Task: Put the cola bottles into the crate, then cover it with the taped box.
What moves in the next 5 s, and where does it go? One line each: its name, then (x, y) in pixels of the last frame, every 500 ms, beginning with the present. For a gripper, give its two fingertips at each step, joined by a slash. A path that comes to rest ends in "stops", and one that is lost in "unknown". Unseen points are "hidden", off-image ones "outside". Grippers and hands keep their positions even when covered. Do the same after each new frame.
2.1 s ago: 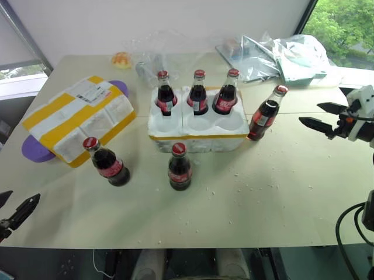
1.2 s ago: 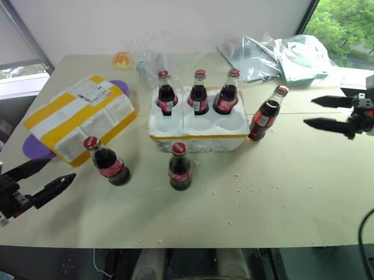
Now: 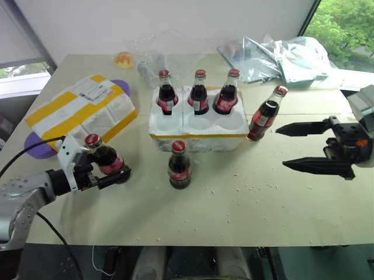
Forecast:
glass cola bottle: (109, 163) (111, 160) (112, 107) (135, 97) (154, 104) (163, 109) (165, 113) (167, 112) (165, 112) stops
glass cola bottle: (180, 167) (180, 167) (180, 167) (180, 167) (180, 167) (180, 167) (180, 167) (180, 167) (179, 166) (181, 160) (190, 134)
left gripper: (112, 152)/(130, 169) (111, 153)/(126, 170) (120, 105)/(136, 123) (143, 97)/(155, 115) (162, 105)/(170, 123) (164, 109)/(171, 128) (147, 122)/(152, 145) (135, 140)/(136, 169) (132, 147)/(135, 176) (131, 149)/(135, 180) (133, 147)/(137, 177)
right gripper: (275, 131)/(282, 163) (275, 128)/(280, 160) (275, 129)/(279, 159) (269, 129)/(271, 159) (262, 129)/(261, 159) (257, 128)/(254, 158) (241, 137)/(241, 167) (212, 153)/(215, 183) (190, 154)/(190, 182) (174, 148)/(173, 174) (183, 124)/(180, 145)

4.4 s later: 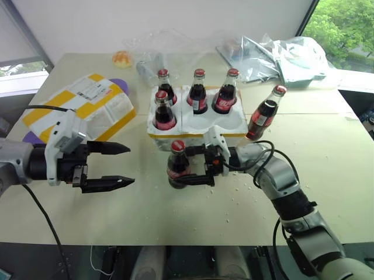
glass cola bottle: (164, 113) (163, 113) (161, 113) (158, 113) (155, 113) (155, 113) (157, 113) (159, 112) stops
glass cola bottle: (179, 166) (188, 139) (198, 113) (205, 89) (195, 99) (193, 111) stops
glass cola bottle: (264, 115) (263, 114) (261, 114) (259, 113) (256, 112) (256, 112) (258, 113) (260, 113) (260, 113) (257, 102) (255, 90)
white foam box with yellow tape: (79, 118) (77, 118) (76, 118) (73, 118) (69, 120) (69, 120) (71, 119) (74, 118) stops
left gripper: (131, 150)/(135, 180) (133, 147)/(137, 178) (134, 145)/(139, 175) (136, 142)/(141, 172) (136, 142)/(142, 171) (138, 136)/(144, 166) (144, 133)/(149, 163) (149, 129)/(154, 160) (154, 125)/(158, 157) stops
right gripper: (172, 153)/(171, 180) (181, 129)/(179, 151) (190, 105)/(186, 121) (198, 82)/(192, 95) (189, 95)/(184, 108) (185, 105)/(178, 124) (217, 109)/(206, 124) (250, 112)/(234, 124) (271, 114)/(251, 123) (261, 101)/(243, 112) (252, 89)/(236, 101)

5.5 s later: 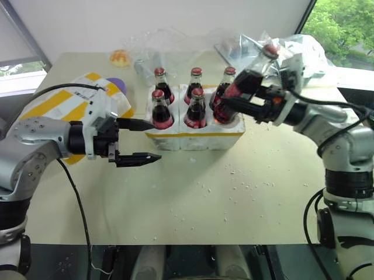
glass cola bottle: (241, 87) (239, 95) (225, 105) (226, 111) stops
white foam box with yellow tape: (75, 118) (75, 118) (75, 118) (75, 118) (75, 118) (78, 116) (78, 115) (78, 113) (81, 109) (91, 9) (191, 27)
left gripper: (155, 126)/(162, 156) (155, 127)/(161, 158) (155, 127)/(161, 158) (123, 136)/(135, 165) (70, 151)/(90, 179) (44, 151)/(65, 174) (46, 142)/(62, 161) (49, 134)/(60, 147) (48, 127)/(58, 140) (26, 9)/(36, 28) (119, 21)/(124, 39)
right gripper: (235, 85)/(221, 99) (233, 93)/(220, 105) (228, 102)/(213, 117) (235, 96)/(226, 118) (252, 84)/(250, 115) (251, 85)/(250, 116) (252, 84)/(250, 115) (252, 83)/(250, 115) (255, 84)/(253, 116) (270, 89)/(265, 117) (282, 90)/(273, 115)

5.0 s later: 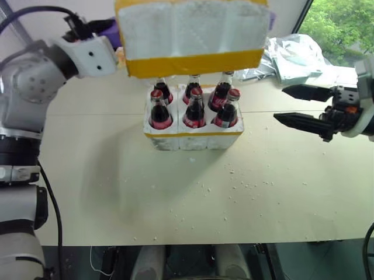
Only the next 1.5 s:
white foam box with yellow tape: (191, 27) (197, 53) (196, 76) (196, 94)
left gripper: (119, 21)/(124, 39) (121, 52)/(126, 75) (117, 88)/(123, 115) (105, 121)/(117, 149)

